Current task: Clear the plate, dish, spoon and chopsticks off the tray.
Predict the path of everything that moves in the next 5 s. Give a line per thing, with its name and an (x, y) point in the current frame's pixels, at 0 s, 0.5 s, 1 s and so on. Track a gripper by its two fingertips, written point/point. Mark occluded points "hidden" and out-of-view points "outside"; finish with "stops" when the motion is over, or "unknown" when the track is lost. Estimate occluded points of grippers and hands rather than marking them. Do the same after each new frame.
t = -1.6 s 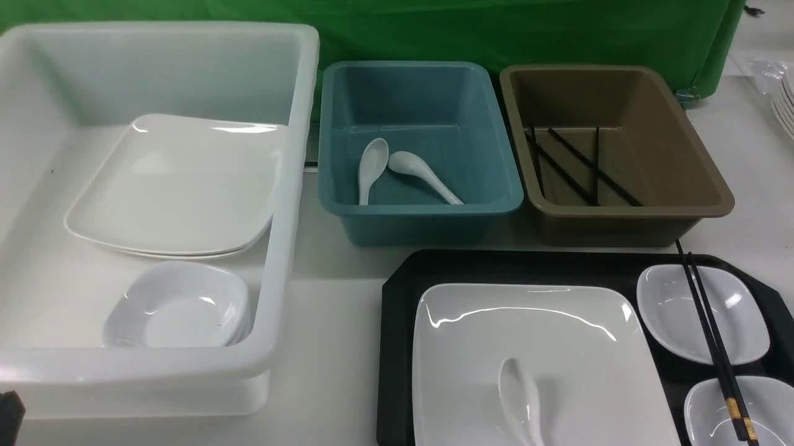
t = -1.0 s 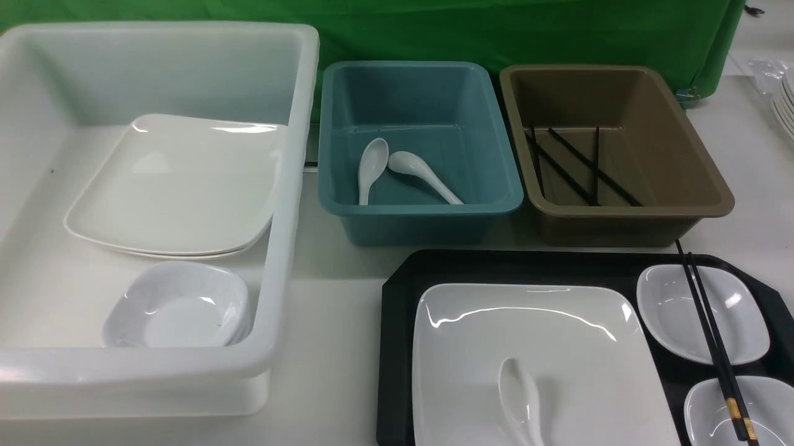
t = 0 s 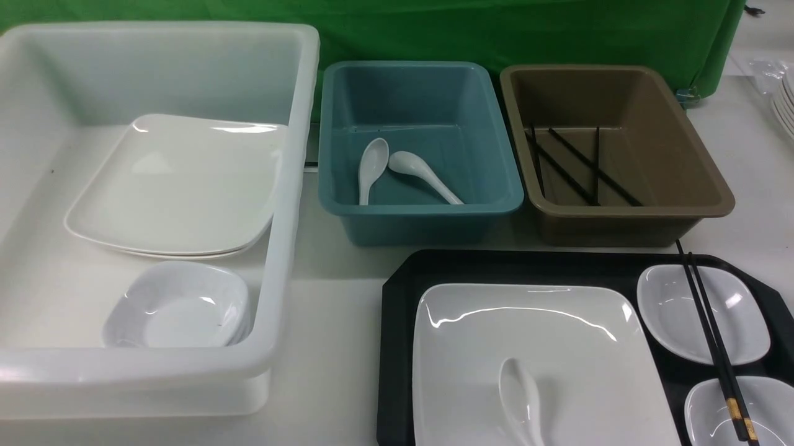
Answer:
black chopsticks with gold bands: (720, 349) (720, 349) (720, 349) (720, 349) (718, 350) (716, 343) (704, 263) (641, 94) (593, 148) (601, 158) (609, 168)
robot's left gripper: outside (40, 231)/(42, 230) (192, 339)/(192, 339) (249, 401)/(249, 401) (250, 401)/(250, 401) (249, 402)/(249, 402) (249, 400)/(250, 400) (273, 396)/(274, 397) (282, 398)/(283, 398) (439, 403)/(440, 403) (511, 428)/(550, 441)
robot's right gripper: outside outside outside (688, 308)/(737, 309) (675, 328)/(711, 330) (695, 328)/(707, 329) (682, 245)/(695, 247) (624, 38)/(634, 41) (583, 111)/(617, 120) (715, 83)/(729, 83) outside

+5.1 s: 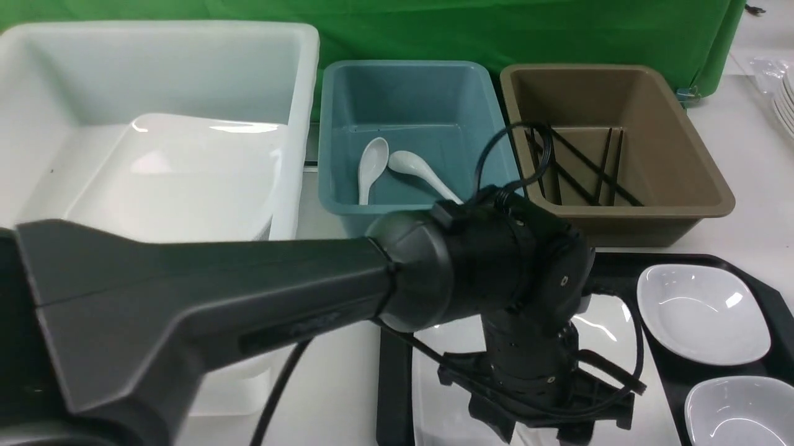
white soup spoon: (522, 404) (512, 375) (501, 347) (419, 113) (370, 167) stops
small white dish: (752, 429) (752, 429) (752, 429) (752, 429) (752, 429) (752, 429) (752, 429) (752, 429) hidden hidden (208, 156)
white soup spoon: (371, 168) hidden hidden (375, 170) (390, 177) stops
white soup spoon: (423, 175) hidden hidden (427, 173) (444, 167) (458, 160) stops
robot's left gripper: (514, 433)/outside outside (502, 320)/(514, 324) (417, 71)/(427, 71) (379, 111)/(416, 108) (414, 153)/(414, 153) (272, 247)/(274, 247) (135, 256)/(137, 256) (129, 254)/(130, 254) (41, 250)/(43, 250) outside
robot's right gripper: outside outside outside outside outside outside outside/(770, 445) outside (734, 444)/(745, 439) (526, 142)/(533, 138) (173, 197)/(178, 190)

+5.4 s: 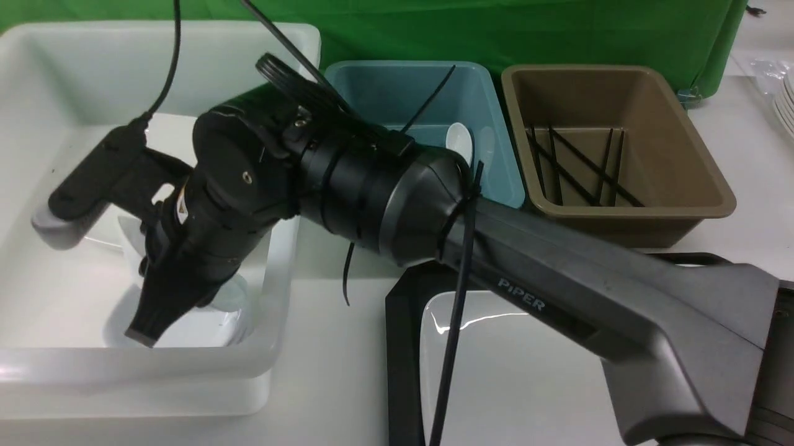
small white dish: (180, 258) (169, 301) stops
small white dish: hidden (706, 313) (706, 313) (706, 313) (711, 315) (730, 310) (637, 232) (281, 113) (176, 253) (175, 290) (172, 299)
large white square plate: (548, 388) (548, 388) (548, 388) (548, 388) (550, 387) (556, 384) (563, 378) stops
black tray: (608, 379) (608, 379) (608, 379) (608, 379) (609, 379) (617, 378) (625, 377) stops
robot's left gripper: outside outside (173, 266)/(174, 266) (231, 295)/(232, 296) (229, 288)/(230, 288) (230, 284)/(231, 285) (146, 266)/(148, 266) outside outside outside (284, 299)/(285, 299)
robot's right gripper: (165, 291)/(170, 282) (221, 270)/(245, 229) (644, 181)/(646, 180) (693, 352)/(735, 330) (679, 360)/(717, 336) (691, 353)/(704, 344) (660, 215)/(666, 211) (197, 134)/(203, 128) (160, 278)/(167, 268) (207, 263)/(238, 215) (625, 83)/(626, 82)

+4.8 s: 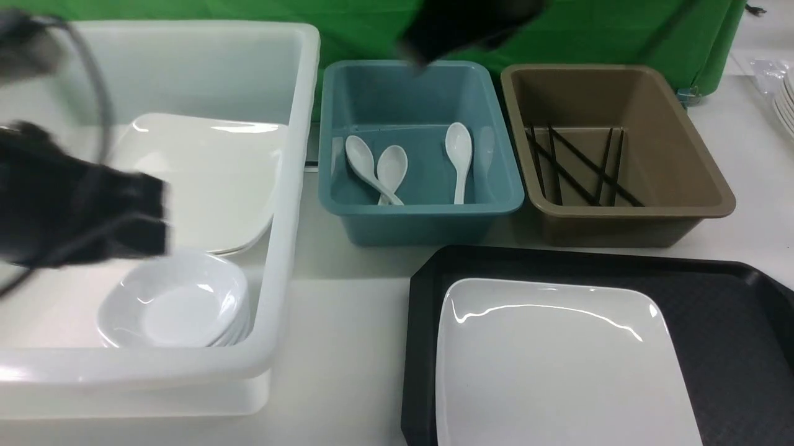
large white square plate: (563, 378) (563, 378) (571, 378) (612, 379) (632, 383) (639, 385) (639, 385) (658, 386) (652, 364) (606, 326) (561, 298)
robot's left gripper: (160, 244)/(161, 244) (359, 337)/(360, 337) (392, 329)/(393, 329) (391, 333)/(393, 333) (454, 315)/(456, 316) (521, 262)/(540, 268) (500, 305)/(553, 322) (546, 328)/(558, 330) (563, 268)/(566, 268) (550, 211)/(552, 212) (509, 175)/(511, 176)
robot's right gripper: (462, 33)/(464, 32) (734, 330)/(770, 323) (655, 405)/(702, 403) (699, 393)/(711, 392) (746, 403)/outside outside outside outside outside outside outside

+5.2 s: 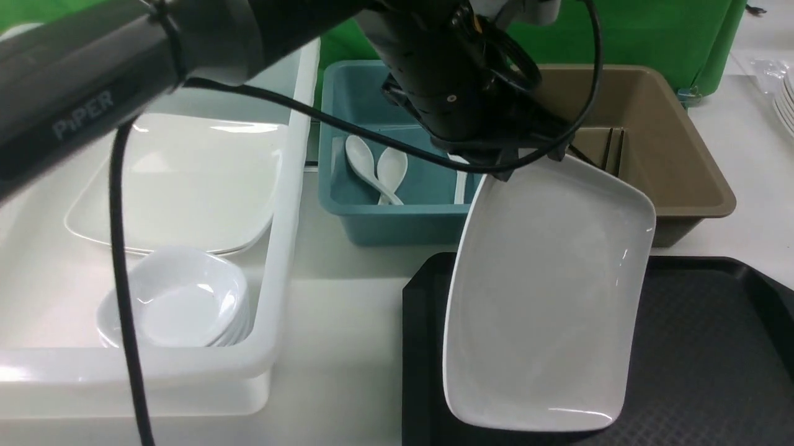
large white square plate: (546, 290) (535, 230) (397, 68) (251, 60) (126, 67) (145, 140) (168, 159) (178, 178) stops
robot's left gripper: (501, 165)/(503, 165) (478, 96)/(481, 97) outside outside outside (29, 133)/(31, 132) (60, 188)/(65, 184) (47, 217)/(89, 199) (81, 97)/(85, 96) (148, 139)/(148, 139) (84, 371)/(85, 371)

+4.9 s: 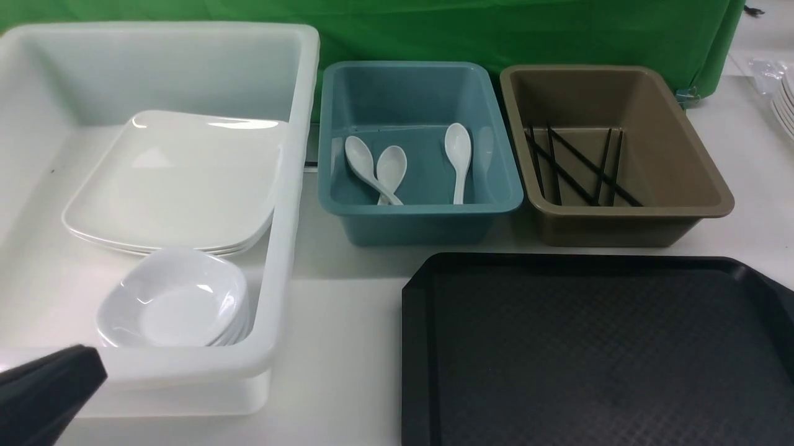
robot's left gripper: (90, 365)/(91, 365) (73, 361)/(74, 361) (34, 334)/(35, 335) (16, 401)/(18, 401) stops

